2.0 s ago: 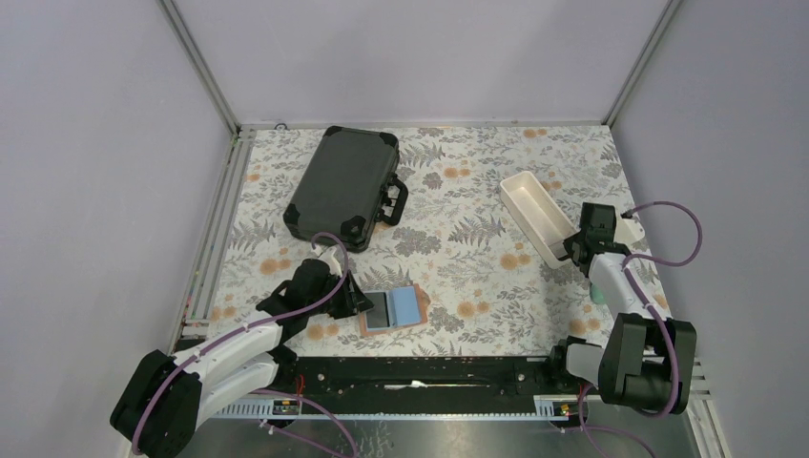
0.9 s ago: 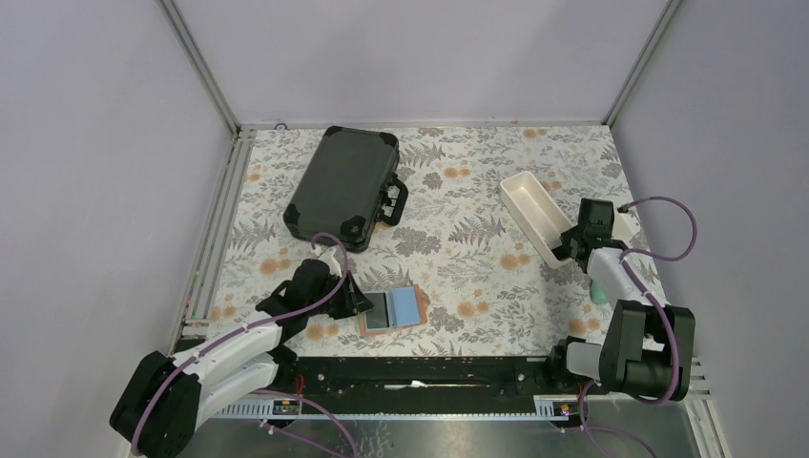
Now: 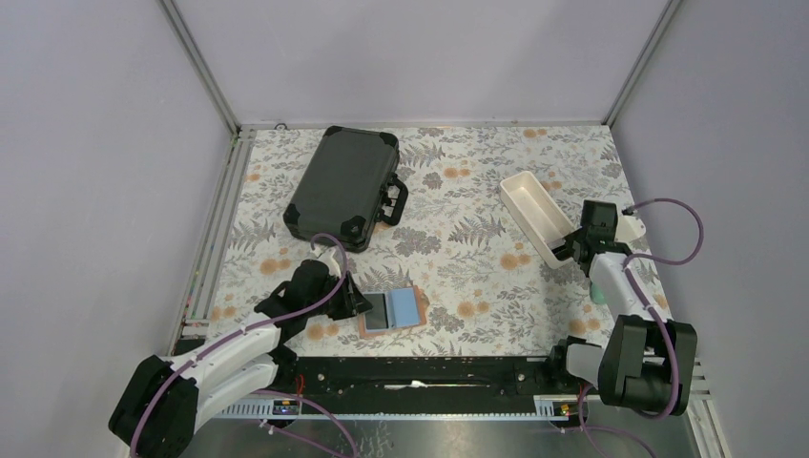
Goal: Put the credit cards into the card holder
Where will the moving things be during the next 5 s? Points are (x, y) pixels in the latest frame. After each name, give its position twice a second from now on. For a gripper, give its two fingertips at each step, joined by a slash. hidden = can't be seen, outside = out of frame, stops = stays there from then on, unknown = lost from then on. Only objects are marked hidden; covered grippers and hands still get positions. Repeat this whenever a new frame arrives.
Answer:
black credit card: (564, 249) (564, 249) (564, 249) (532, 242) (494, 233) (456, 224) (435, 232) (419, 240) (405, 252) (390, 281) (376, 309)
robot's left gripper: (365, 307)/(372, 305) (355, 306)/(377, 302) (349, 298)/(376, 294) (356, 281)/(382, 278) (375, 258)/(395, 255) (385, 253)/(399, 248) (394, 246)/(402, 240) (401, 244)/(401, 243) (400, 249)/(400, 249) (380, 283)/(381, 283) (373, 307)/(373, 306)
robot's right gripper: (575, 244)/(575, 244) (577, 243)/(577, 243) (581, 232)/(581, 232) (573, 226)/(573, 226) (551, 206)/(551, 206) (469, 213)/(469, 213) (431, 225)/(431, 225) (417, 232)/(417, 232) (419, 237)/(430, 235) (419, 275)/(438, 273) (416, 300)/(435, 295)

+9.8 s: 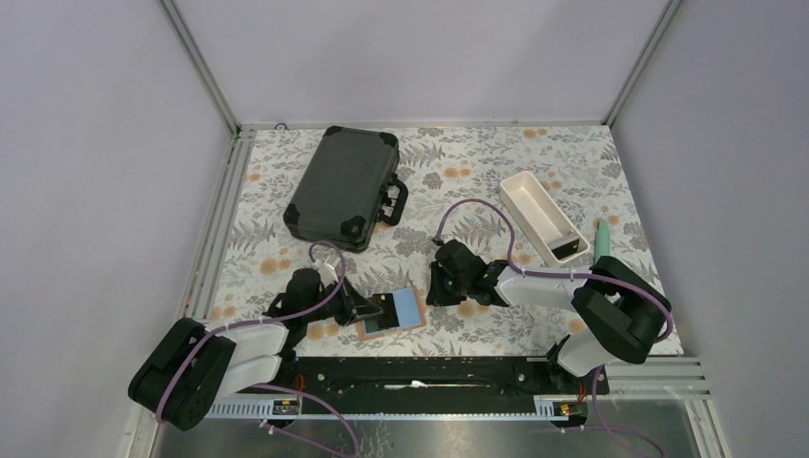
black credit card: (386, 311) (388, 312) (392, 312) (393, 313) (394, 313) (395, 313) (397, 313) (398, 314) hidden hidden (416, 312)
robot's left gripper: (381, 309)/(381, 309) (383, 310)/(383, 310) (388, 311)/(388, 311) (390, 313)/(391, 312) (387, 314)/(393, 310) (390, 315)/(404, 310) (388, 318)/(413, 309) (391, 325)/(417, 316) (395, 324)/(425, 317) (402, 319)/(433, 316) (407, 315)/(438, 314)

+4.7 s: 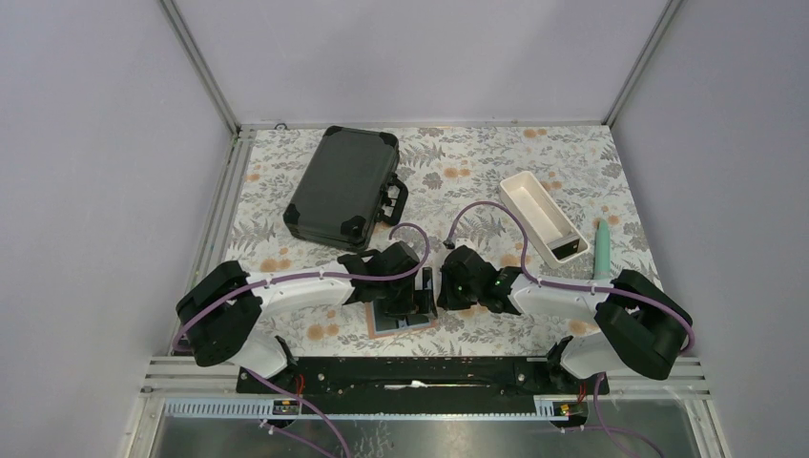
robot's left gripper: (405, 317)/(436, 315) (404, 313)/(436, 311) (390, 303)/(419, 297) (400, 299)/(423, 293) (400, 302)/(419, 297) (400, 305)/(419, 300) (396, 307)/(415, 302) (396, 307)/(407, 304) (399, 306)/(401, 306) stops
robot's right gripper: (439, 302)/(439, 302) (441, 299)/(441, 299) (437, 296)/(437, 296) (430, 293)/(430, 293) (430, 293)/(430, 293) (430, 293)/(430, 293) (430, 293)/(431, 293) (431, 292)/(432, 292) (437, 292)/(438, 292) (420, 277)/(433, 276) (407, 290)/(419, 290)

